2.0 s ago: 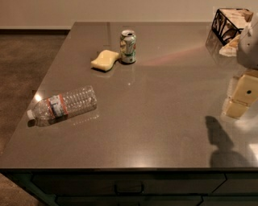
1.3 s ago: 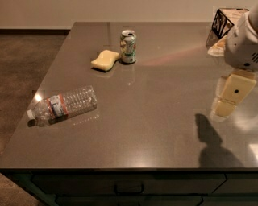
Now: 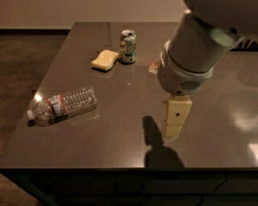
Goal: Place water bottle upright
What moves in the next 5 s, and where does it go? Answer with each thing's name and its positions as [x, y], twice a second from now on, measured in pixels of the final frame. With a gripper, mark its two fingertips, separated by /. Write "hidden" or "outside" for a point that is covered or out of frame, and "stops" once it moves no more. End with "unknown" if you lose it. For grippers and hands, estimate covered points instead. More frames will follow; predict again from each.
robot gripper: [169, 140]/[169, 103] [152, 145]/[151, 108] [130, 139]/[128, 103] [114, 129]/[110, 94] [100, 126]/[97, 92] [89, 126]/[85, 92] [79, 130]/[74, 94] [73, 131]/[67, 94] [69, 132]/[62, 95] [64, 127]/[59, 97] [62, 118]/[58, 101]

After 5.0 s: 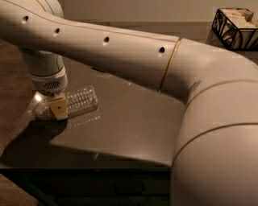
clear plastic water bottle: [65, 105] [72, 92] [80, 80] [88, 71] [94, 65] [99, 61] [105, 60] [109, 61] [112, 62] [112, 64] [112, 67]
robot gripper: [62, 118]/[58, 101] [69, 104]/[66, 88] [75, 91]/[74, 76] [81, 79]/[82, 64] [86, 71]/[87, 56] [90, 66]/[92, 51] [93, 64]/[96, 49] [98, 65]/[100, 50] [101, 65]/[103, 51] [102, 67]/[104, 53] [103, 68]/[105, 54]

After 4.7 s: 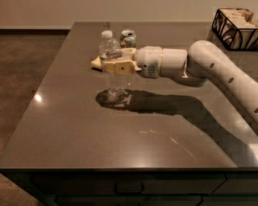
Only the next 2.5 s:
clear plastic water bottle: [112, 65] [112, 68] [112, 69] [113, 69] [112, 68] [84, 84]
robot gripper: [103, 67]/[105, 53] [102, 68]/[105, 54] [102, 69]/[105, 55] [102, 70]/[105, 56] [101, 70]/[106, 55] [100, 80]/[117, 50]

